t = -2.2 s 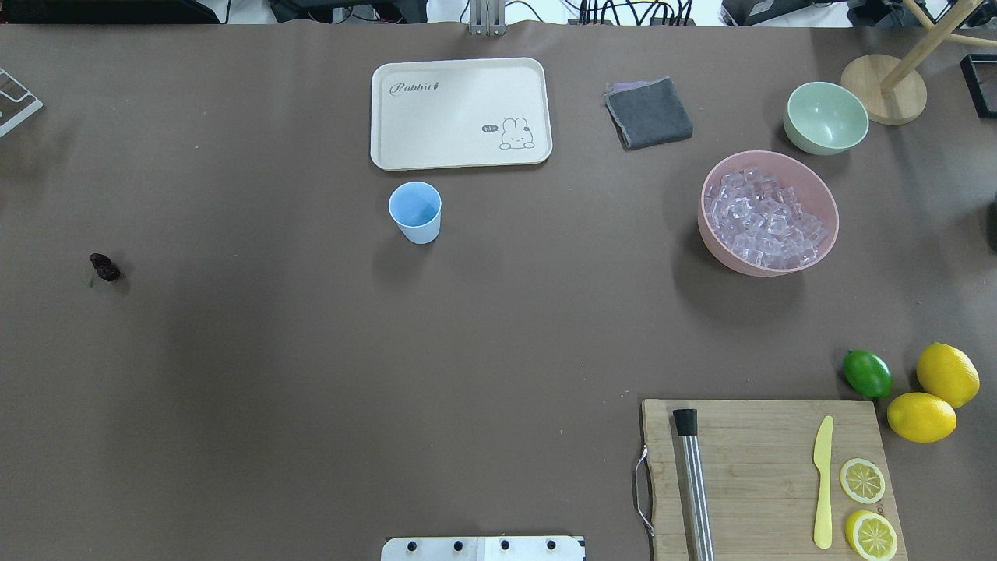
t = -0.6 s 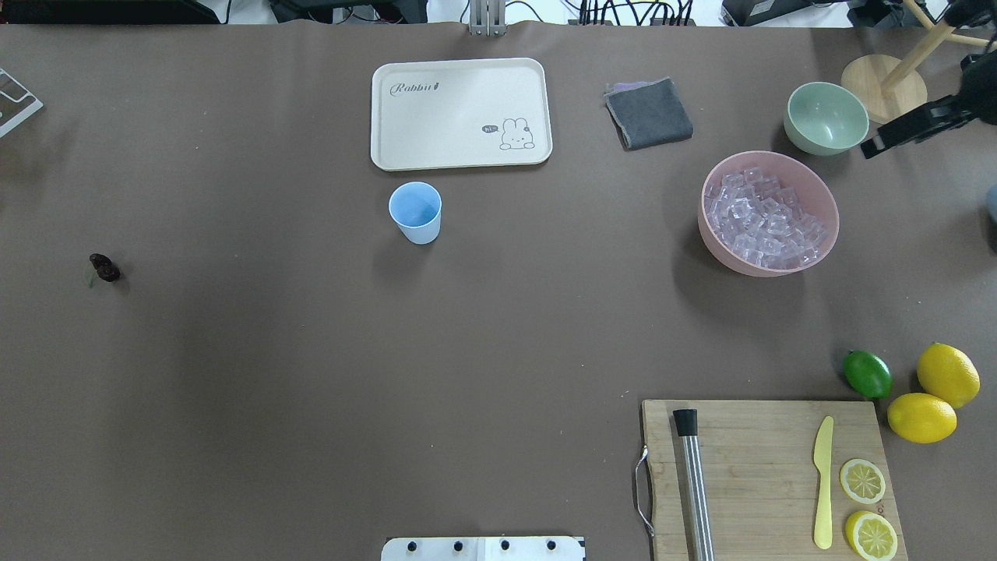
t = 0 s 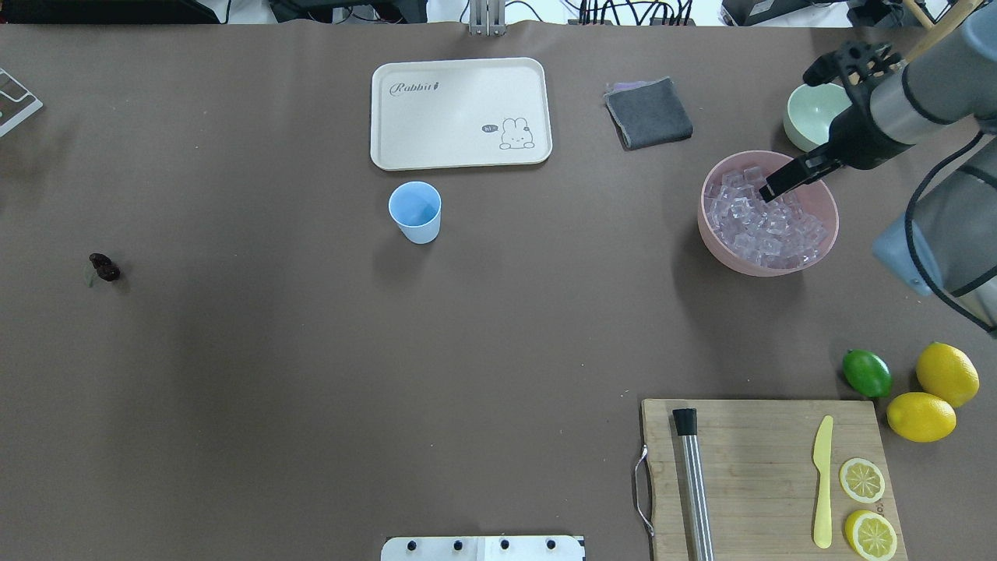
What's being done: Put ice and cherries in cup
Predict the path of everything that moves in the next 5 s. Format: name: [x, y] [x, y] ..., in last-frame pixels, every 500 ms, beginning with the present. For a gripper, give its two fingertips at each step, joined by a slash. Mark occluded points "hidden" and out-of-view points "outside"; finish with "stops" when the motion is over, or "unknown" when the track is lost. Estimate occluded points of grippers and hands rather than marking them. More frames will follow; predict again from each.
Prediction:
clear ice cube: [742, 246] [742, 246] [742, 246] [744, 247] [747, 248] [749, 245] [751, 242] [750, 228] [657, 200] [513, 187] [469, 189]
robot's right gripper: [754, 207]/[799, 186] [740, 236]/[783, 212] [737, 244]/[780, 220] [737, 246]/[781, 222] [744, 246]/[775, 229] [748, 244]/[769, 232] [747, 240]/[768, 227] [744, 227]/[767, 215] [640, 206]/[668, 199] [484, 190]/[515, 189] [425, 187]/[455, 187]

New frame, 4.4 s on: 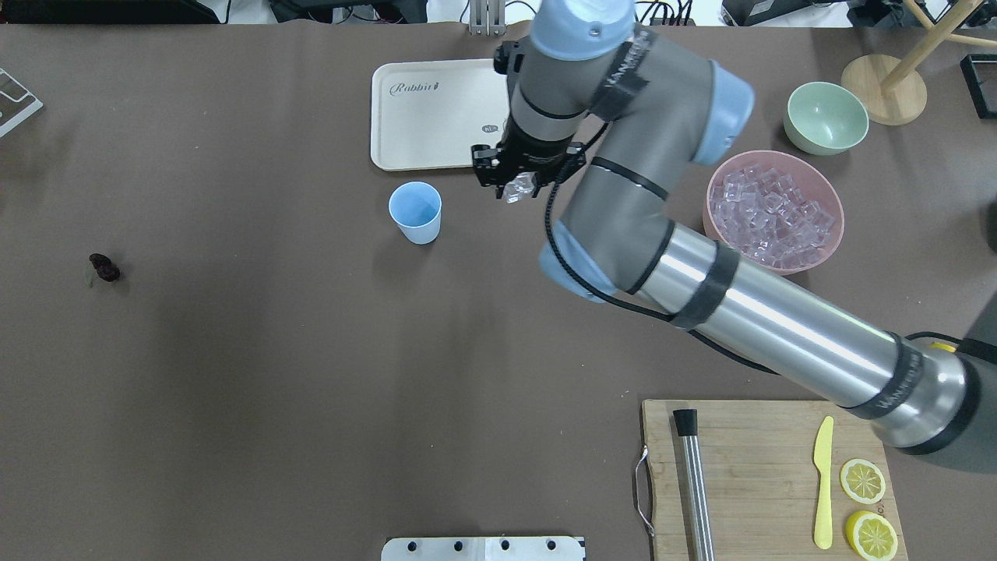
clear ice cube: [519, 187] [475, 189] [430, 191] [413, 203] [411, 204] hidden [411, 218] stops
robot's right gripper: [501, 192]/[531, 191] [427, 186]/[457, 186] [407, 196]/[437, 196] [405, 201]/[434, 200] [402, 197]/[431, 196] [393, 197]/[423, 196] [382, 198]/[435, 197] [434, 200]/[490, 200] [612, 203]/[663, 192] [724, 224]/[771, 204] [743, 220]/[788, 198]

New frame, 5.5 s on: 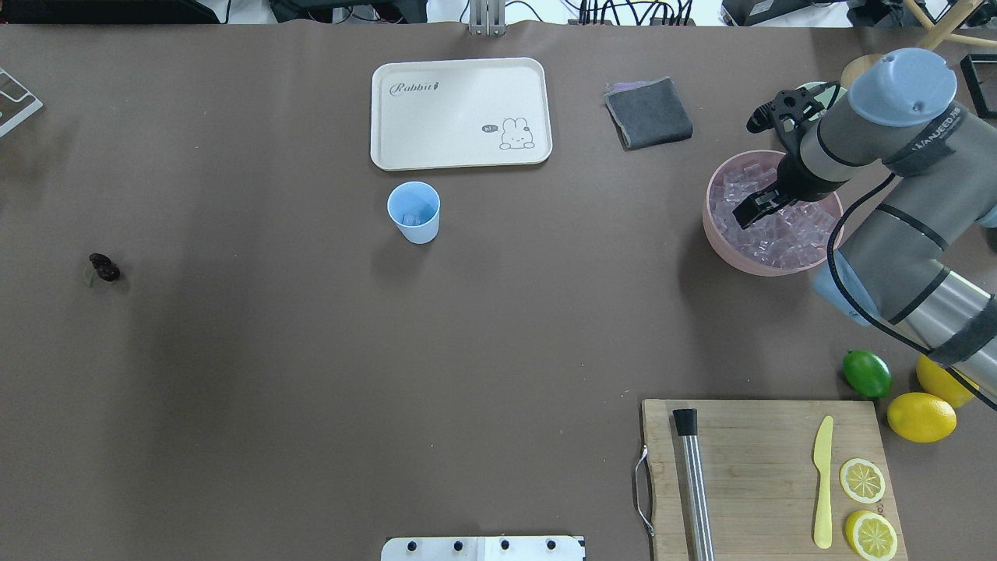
clear ice cube: [743, 226] [744, 225] [745, 224] [746, 223] [722, 195] [610, 175] [481, 174] [417, 188] [413, 194] [412, 199] [414, 204]
robot's right gripper: [741, 223]/[784, 201] [740, 228]/[770, 214] [746, 229]/[766, 218] [742, 224]/[761, 214] [735, 201]/[755, 192] [594, 174]/[618, 169] [457, 181]/[481, 180] [410, 187]/[435, 186] [403, 191]/[427, 189] [399, 190]/[425, 189] [385, 190]/[433, 187]

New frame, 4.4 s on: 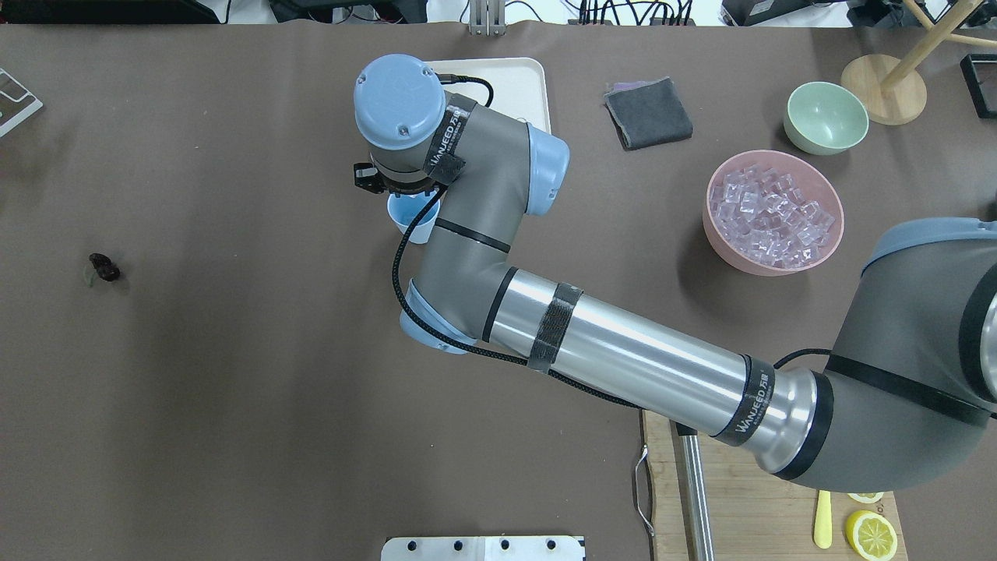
robot's left gripper: outside outside outside outside/[15, 153] [16, 165]/[59, 184] [35, 175]/[76, 196] [42, 182]/[83, 203] [57, 203]/[100, 223] [72, 247]/[112, 267] [89, 260]/[118, 275] [105, 260]/[122, 268]
robot's right gripper: [399, 191]/[425, 189] [385, 192]/[433, 188] [460, 180]/[509, 178] [683, 143]/[728, 138] [940, 191]/[975, 172] outside outside outside outside outside outside

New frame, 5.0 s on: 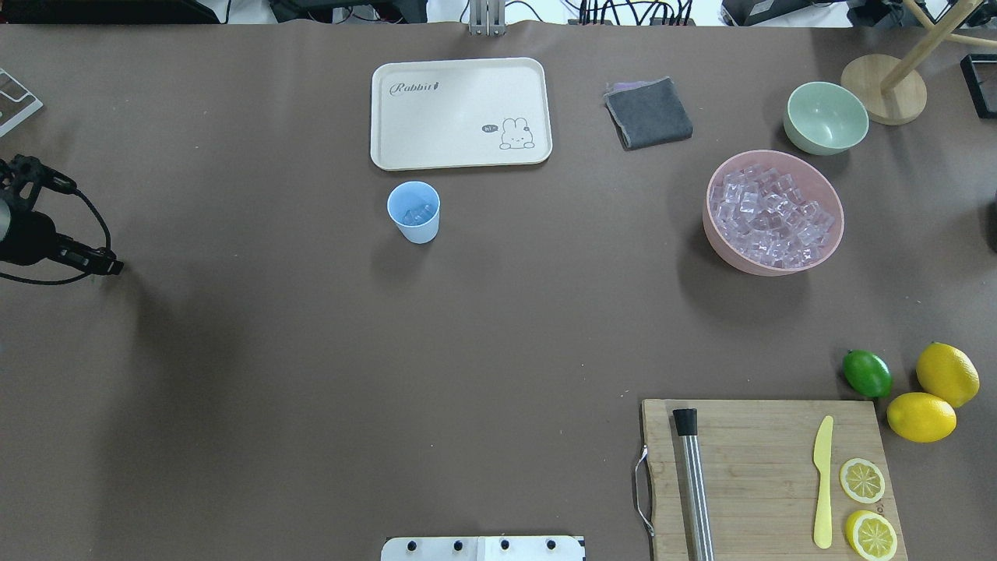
dark cherries: [109, 263] [175, 216] [267, 185] [410, 190] [419, 193] [418, 209] stops
robot's left gripper: [104, 260]/[121, 269] [160, 215]/[177, 222] [312, 171]/[328, 175] [407, 187]/[425, 190] [410, 192]/[427, 196] [395, 191]/[436, 199] [290, 159]/[339, 166] [8, 138]/[56, 146] outside outside outside

